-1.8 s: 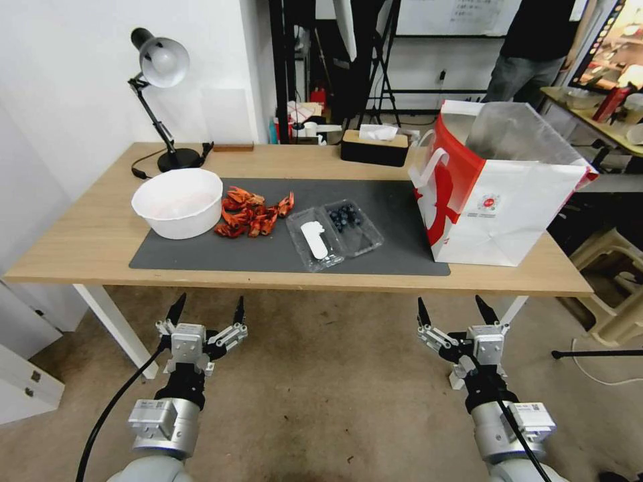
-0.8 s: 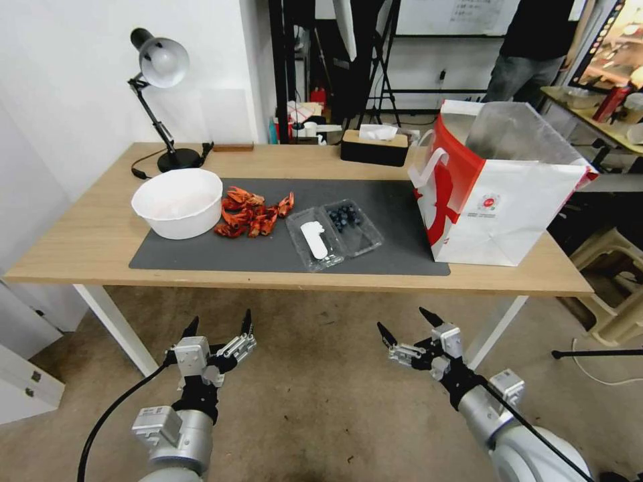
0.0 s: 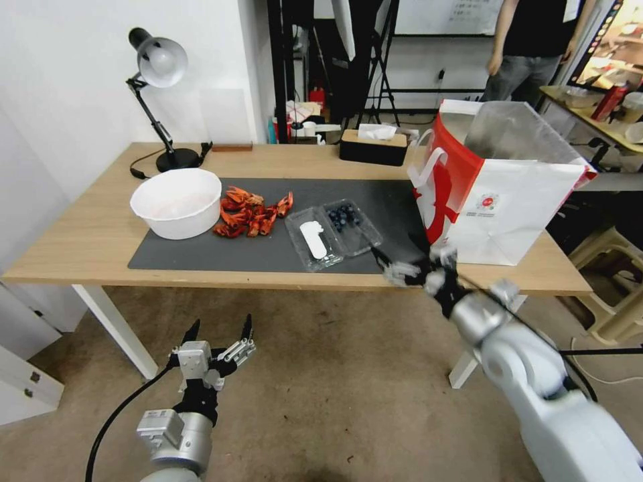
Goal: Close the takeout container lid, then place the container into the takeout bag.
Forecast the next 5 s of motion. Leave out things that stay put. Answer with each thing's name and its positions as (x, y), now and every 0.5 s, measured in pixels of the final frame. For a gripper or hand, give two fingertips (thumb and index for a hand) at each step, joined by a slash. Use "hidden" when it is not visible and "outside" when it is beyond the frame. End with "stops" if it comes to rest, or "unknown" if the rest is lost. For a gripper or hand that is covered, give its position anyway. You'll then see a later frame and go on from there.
human hand on the left: (496, 72)/(491, 76) (481, 83)/(476, 87) (496, 79)/(490, 83) (511, 74)/(504, 78) (526, 69)/(517, 73) (523, 54)/(512, 61) (522, 38)/(517, 45) (523, 28)/(527, 34) stops
human hand on the right: (564, 57)/(565, 64) (553, 50)/(556, 56) (558, 58)/(559, 65) (563, 66)/(562, 73) (568, 74)/(565, 81) outside outside outside outside outside outside
robot's left gripper: (201, 322)/(250, 317) (197, 325)/(247, 320) (203, 331)/(252, 326) (203, 333)/(252, 328) stops
robot's right gripper: (407, 228)/(371, 240) (400, 210)/(365, 217) (404, 216)/(371, 229) (396, 212)/(365, 226) (396, 219)/(366, 234) (399, 225)/(369, 240) (401, 228)/(371, 244) (401, 232)/(370, 248) (401, 236)/(369, 253) (398, 242)/(365, 259) (405, 212)/(368, 229)

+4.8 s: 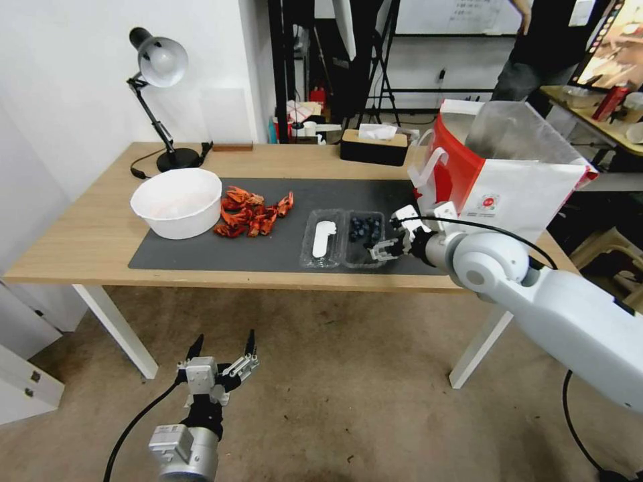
robot's left gripper: (205, 336)/(253, 331) (205, 334)/(252, 329) (205, 334)/(253, 329) (210, 334)/(258, 329) (212, 320)/(257, 308) (268, 290)/(296, 272) (305, 271)/(326, 245) (331, 268)/(353, 239) (336, 269)/(359, 239) (333, 273)/(355, 244) (331, 269)/(352, 240)
robot's right gripper: (399, 226)/(365, 244) (409, 217)/(370, 234) (453, 249)/(409, 256) (461, 307)/(422, 308) (451, 306)/(412, 309) (453, 311)/(413, 316) (455, 321)/(413, 326) (453, 325)/(411, 330) (451, 326)/(410, 331) stops

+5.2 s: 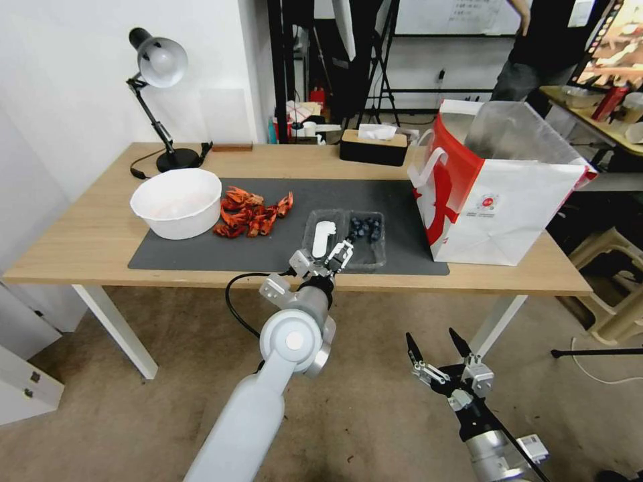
clear plastic clamshell container of blueberries: (344, 239) (345, 235) (355, 232) (363, 230) (365, 232) stops
robot's left gripper: (331, 267)/(352, 238) (330, 257)/(350, 228) (337, 245)/(360, 221) (357, 236)/(384, 219) (371, 241)/(396, 220) (382, 246)/(393, 237) (379, 250)/(379, 250) (376, 250)/(377, 249) stops
robot's right gripper: (449, 330)/(408, 335) (447, 333)/(406, 338) (449, 335)/(408, 341) (454, 336)/(412, 341) (454, 337)/(413, 342) (451, 329)/(410, 335) (467, 275)/(430, 276) (440, 228)/(418, 208) (405, 233)/(378, 213) (392, 240)/(362, 224) (378, 248)/(353, 232)

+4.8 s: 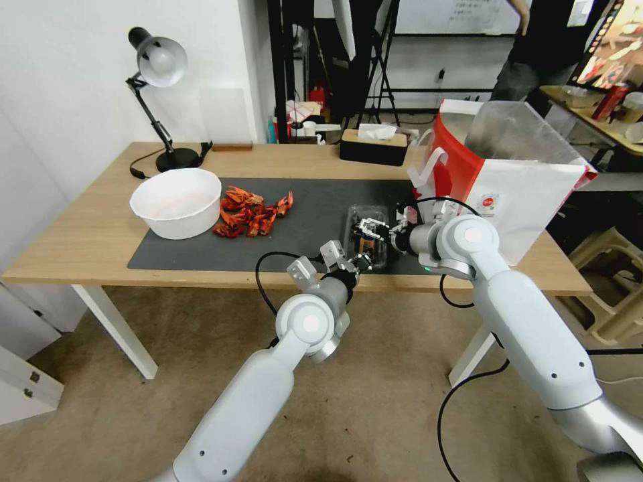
clear plastic clamshell container of blueberries: (366, 237) (364, 237) (362, 236) (362, 232) (371, 213) (435, 124) (540, 60) (510, 112) hidden hidden hidden
robot's left gripper: (373, 251)/(373, 251) (371, 251)/(371, 251) (369, 249)/(369, 249) (334, 256)/(335, 255) (268, 283)/(275, 282) (223, 317)/(261, 317) (224, 313)/(266, 314) (221, 313)/(263, 313) (216, 310)/(260, 309) (217, 311)/(260, 310) (223, 313)/(266, 314)
robot's right gripper: (383, 245)/(354, 228) (372, 248)/(356, 238) (365, 244)/(363, 243) (366, 230)/(366, 230) (376, 208)/(376, 208) (433, 113)/(433, 113) (549, 74)/(548, 74) (539, 109)/(523, 107) (531, 96)/(491, 88) (452, 179)/(410, 194) (470, 305)/(428, 314)

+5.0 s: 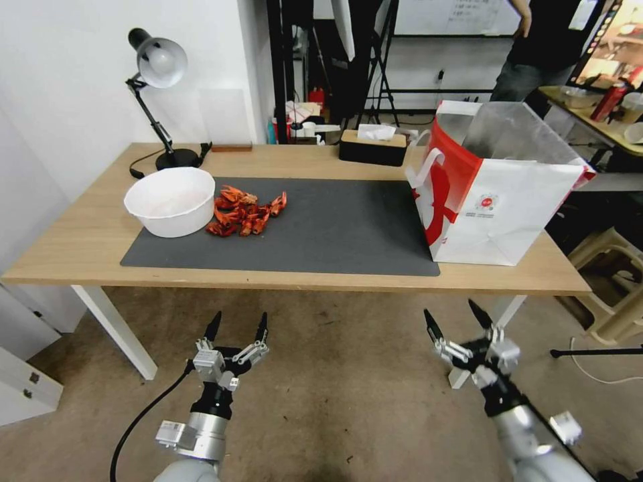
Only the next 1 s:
robot's right gripper: (470, 305)/(428, 314) (479, 323)/(435, 324) (479, 321)/(435, 323)

